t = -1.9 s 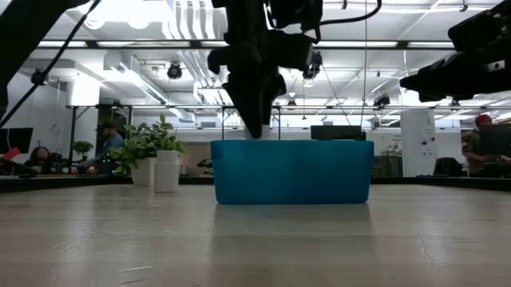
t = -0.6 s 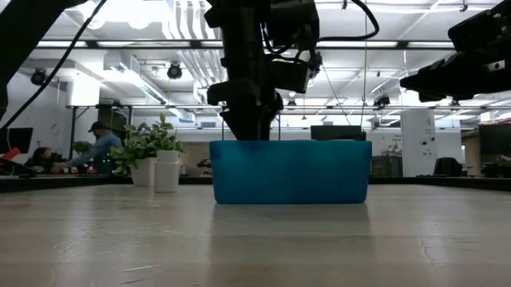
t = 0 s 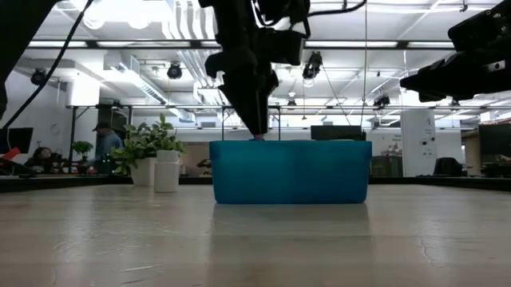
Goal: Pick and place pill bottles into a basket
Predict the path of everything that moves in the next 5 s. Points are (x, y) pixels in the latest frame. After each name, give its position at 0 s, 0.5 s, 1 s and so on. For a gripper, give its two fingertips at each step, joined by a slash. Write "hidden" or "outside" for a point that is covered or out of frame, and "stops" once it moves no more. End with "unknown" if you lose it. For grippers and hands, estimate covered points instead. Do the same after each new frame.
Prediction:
white pill bottle: (167, 171) (167, 171) (167, 171) (167, 171) (167, 171) (167, 171) (167, 171) (167, 171) (168, 171) (174, 155) (192, 133)
robot's left gripper: (267, 128)/(260, 130) (264, 91)/(259, 90) (240, 93)/(236, 91) (194, 101)/(187, 101) (176, 124)/(168, 124) (179, 130)/(173, 130) (182, 140)/(176, 141) (180, 155)/(174, 156) (180, 160)/(175, 161) (184, 147)/(181, 147) (197, 103)/(192, 99)

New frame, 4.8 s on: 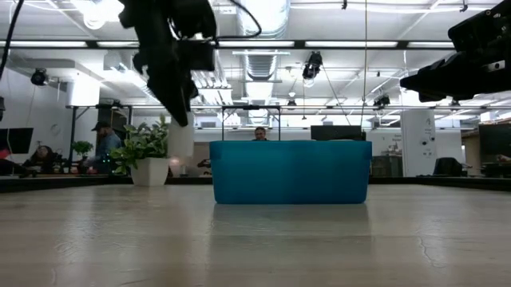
white pill bottle: (181, 134) (208, 132) (235, 130) (255, 135) (250, 166) hidden hidden hidden hidden hidden hidden
robot's left gripper: (194, 124)/(190, 121) (212, 85)/(205, 79) (255, 85)/(249, 79) (264, 126)/(260, 124) (259, 156)/(255, 155) (267, 151)/(261, 150) (272, 120)/(266, 114) (252, 58)/(245, 43) (230, 3)/outside outside outside

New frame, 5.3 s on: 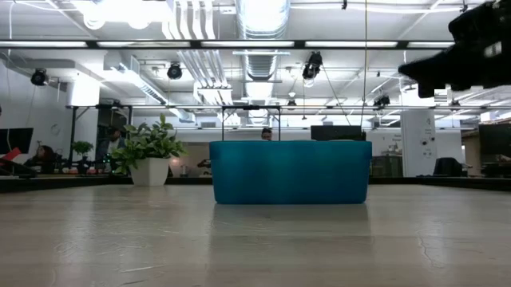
robot's left gripper: outside outside outside outside (114, 2)/outside (120, 12)/outside (128, 43)/(109, 19) (125, 80)/(106, 59) (127, 78)/(107, 63) stops
robot's right gripper: (399, 76)/(399, 76) (401, 21)/(401, 21) outside outside (413, 2)/(413, 2) (396, 70)/(396, 70) (397, 83)/(397, 83) (396, 87)/(396, 87) stops

